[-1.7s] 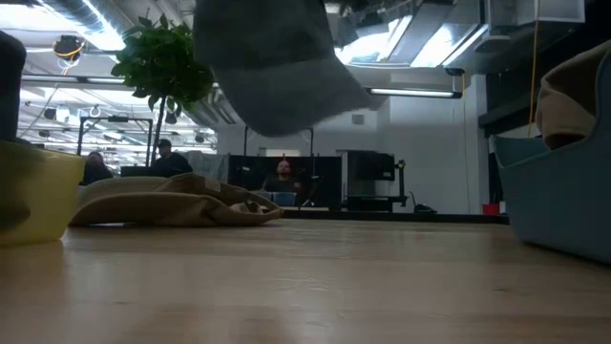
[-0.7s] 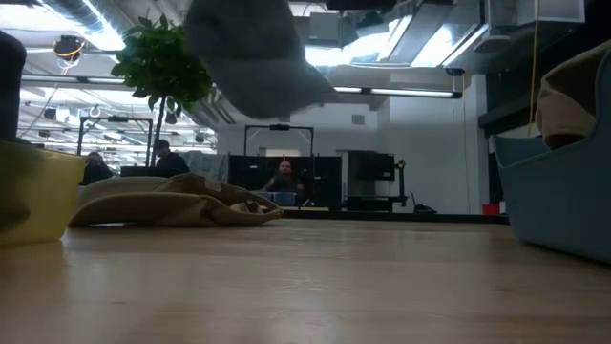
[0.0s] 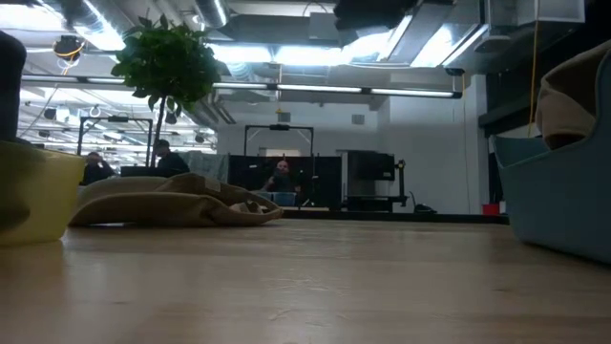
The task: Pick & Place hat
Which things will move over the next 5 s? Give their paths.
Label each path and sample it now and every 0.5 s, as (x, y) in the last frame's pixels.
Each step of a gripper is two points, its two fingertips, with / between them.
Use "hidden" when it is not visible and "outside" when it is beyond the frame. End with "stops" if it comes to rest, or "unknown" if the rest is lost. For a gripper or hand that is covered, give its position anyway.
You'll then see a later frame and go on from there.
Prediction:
gray baseball cap: (59, 3) hidden hidden hidden (2, 86) (2, 101) (6, 117) (10, 129) stops
robot's left gripper: outside outside outside outside outside outside outside outside outside (102, 49)/(71, 29) (197, 100)/(193, 95)
robot's right gripper: (336, 15)/(338, 27) (338, 25)/(342, 41) (336, 36)/(342, 49) (334, 43)/(341, 55) (334, 47)/(341, 58) (334, 47)/(341, 58) (334, 46)/(340, 58) (334, 46)/(340, 58) (338, 52)/(344, 62) (361, 77)/(361, 82) (413, 116)/(407, 113)

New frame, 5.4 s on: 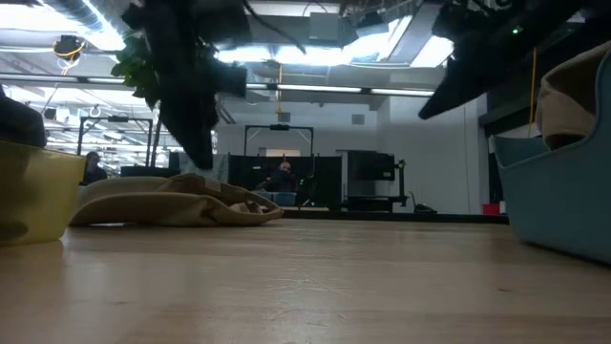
tan baseball cap: (174, 202) (172, 202) (214, 176) (249, 104) (263, 68) (266, 61) (261, 51) (269, 55) (330, 110) (332, 117) (368, 117)
robot's left gripper: (208, 167)/(203, 167) (203, 218)/(196, 226) (230, 185)/(230, 185) (279, 42)/(279, 42) (281, 16)/(281, 16) outside (273, 9)/(273, 9) outside outside (309, 6)/outside (333, 25)/(322, 16)
robot's right gripper: (422, 118)/(424, 118) (401, 97)/(404, 97) (394, 88)/(401, 93) (356, 63)/(365, 67) (325, 64)/(339, 68) (320, 57)/(331, 63) (313, 29)/(313, 30) outside (341, 23)/(340, 25) (342, 28)/(341, 31) (346, 24)/(345, 27)

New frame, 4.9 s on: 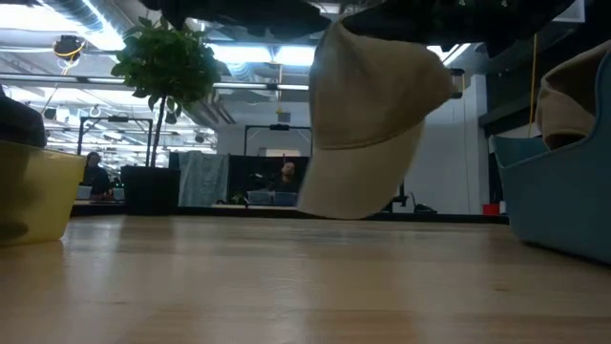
tan baseball cap: (368, 117) (368, 117) (332, 126) (308, 124) (290, 118) (296, 128) (329, 140) (330, 118) (312, 101) (303, 109) (274, 129)
robot's left gripper: (330, 24)/(318, 15) (343, 52)/(331, 45) (312, 40)/(310, 40) outside (269, 4)/(268, 3) (287, 35)/(281, 30) (300, 80)/(286, 68) (313, 63)/(316, 66) (309, 67)/(314, 71) (310, 73)/(310, 73) (279, 111)/(278, 111)
robot's right gripper: (344, 27)/(343, 29) (346, 23)/(345, 26) (349, 35)/(347, 39) outside/(340, 18) (306, 25)/(302, 55) (320, 35)/(320, 37) (342, 74)/(342, 74) (318, 59)/(318, 59) (306, 35)/(306, 35) (307, 35)/(307, 37) (321, 32)/(317, 44)

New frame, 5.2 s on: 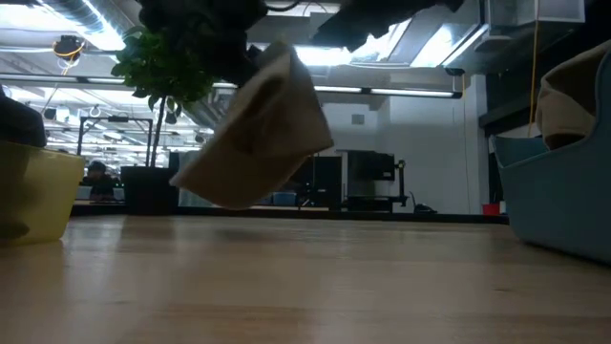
tan baseball cap: (260, 134) (286, 107) (291, 100) (296, 99) (310, 106) (351, 99) (409, 83) (464, 79) (546, 55) (554, 46) (558, 80)
robot's left gripper: (271, 97)/(270, 96) (291, 72)/(291, 72) (299, 54)/(299, 54) (301, 52)/(300, 51) (303, 55)/(298, 50) (304, 57)/(297, 47) (304, 58)/(297, 47) (298, 67)/(290, 57) stops
robot's right gripper: (322, 31)/(315, 41) (318, 26)/(312, 31) (311, 13)/(306, 18) (309, 16)/(309, 17) (316, 34)/(316, 34) (355, 40)/(355, 40) (402, 16)/(402, 16) (437, 13)/(437, 13) outside outside outside

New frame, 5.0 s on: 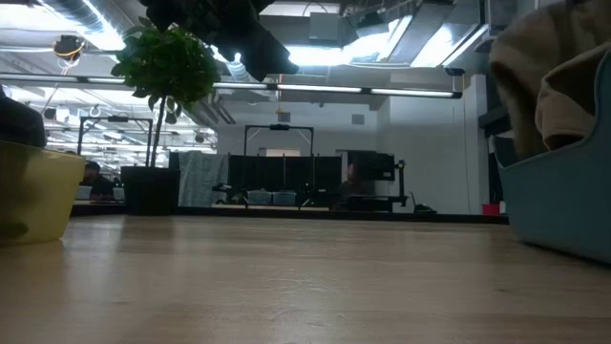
tan baseball cap: (558, 80) (558, 84) (558, 88) (558, 93) stops
robot's left gripper: (296, 69)/(288, 58) (296, 69)/(288, 58) (300, 61)/(292, 50) (307, 51)/(300, 40) (297, 28)/(287, 14) outside outside outside (201, 18)/(185, 0) (191, 94)/(188, 85) (179, 122)/(179, 116)
robot's right gripper: outside outside outside outside outside/(554, 16) outside outside/(493, 11) (492, 50)/(470, 59) (478, 107)/(463, 114) (472, 125)/(459, 130) (471, 130)/(459, 134)

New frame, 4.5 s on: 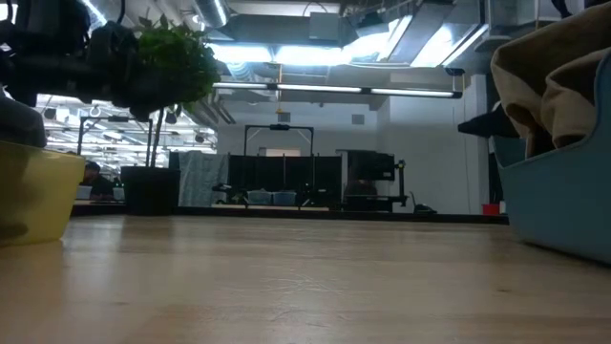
tan baseball cap: (559, 94) (559, 94) (558, 95) (556, 96) (556, 97) (571, 91) stops
robot's left gripper: (191, 94)/(188, 85) (179, 122)/(179, 116) (174, 127)/(175, 125) (177, 122)/(177, 118) (176, 127)/(176, 123) stops
robot's right gripper: (472, 125)/(459, 130) (471, 130)/(459, 134) (469, 139)/(458, 140) (471, 112)/(455, 119) (452, 117)/(454, 116) (460, 124)/(453, 126) (455, 112)/(451, 114) (458, 125)/(452, 122) stops

